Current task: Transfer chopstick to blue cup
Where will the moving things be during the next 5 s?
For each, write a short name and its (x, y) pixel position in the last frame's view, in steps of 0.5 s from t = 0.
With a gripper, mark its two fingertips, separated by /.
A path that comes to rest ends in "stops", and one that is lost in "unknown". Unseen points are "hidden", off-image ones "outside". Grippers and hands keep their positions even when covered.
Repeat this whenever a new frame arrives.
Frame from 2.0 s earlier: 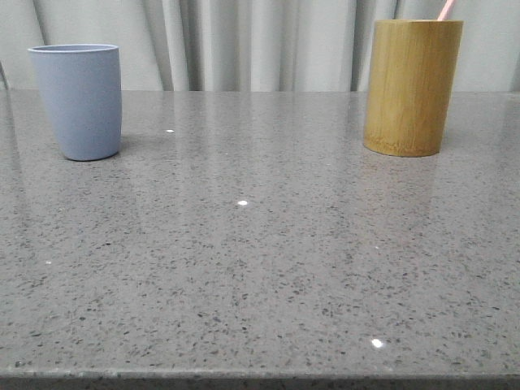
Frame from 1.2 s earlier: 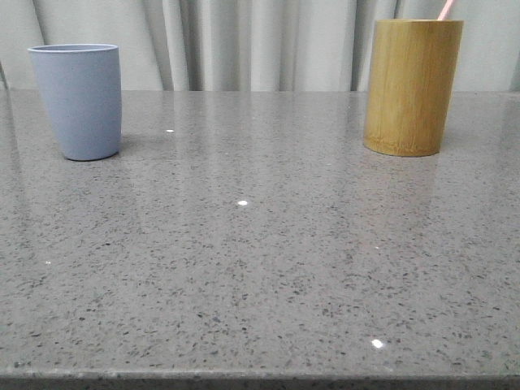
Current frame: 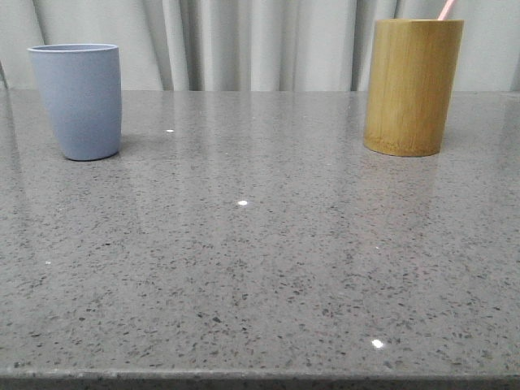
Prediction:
blue plastic cup: (81, 101) (81, 101) (81, 101) (81, 101) (81, 101) (88, 89) (107, 81) (174, 91) (242, 100) (282, 106) (288, 108)
black gripper: outside outside outside outside (0, 2)/(48, 3) (24, 36)/(52, 30) (57, 63)/(70, 52) (129, 66)/(142, 57) (200, 70)/(214, 63) (243, 71)/(258, 66) (236, 57)/(283, 50)

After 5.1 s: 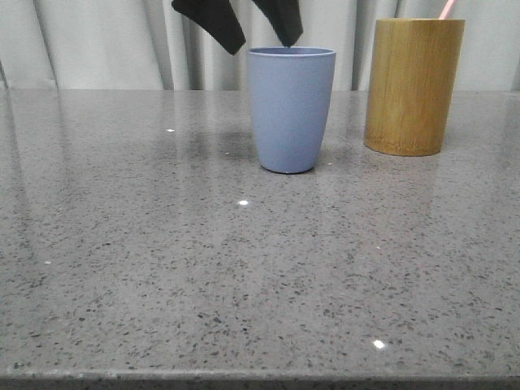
pink chopstick: (431, 41) (431, 41) (431, 41) (431, 41) (431, 41) (431, 41) (431, 41) (431, 41) (431, 41) (441, 38) (452, 24)
bamboo holder: (411, 87) (411, 87) (411, 87) (411, 87) (411, 87) (411, 87) (411, 87) (411, 87) (411, 87) (417, 87) (423, 87)

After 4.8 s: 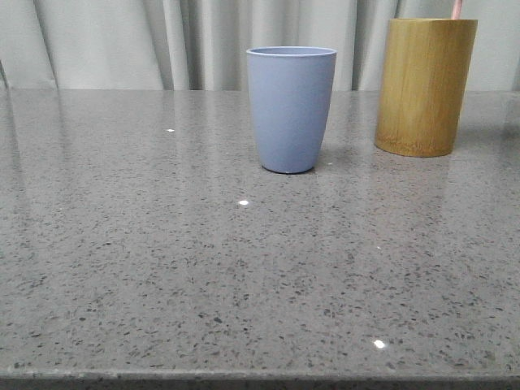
pink chopstick: (451, 35) (453, 7) hidden (301, 16) (305, 42) (300, 50) stops

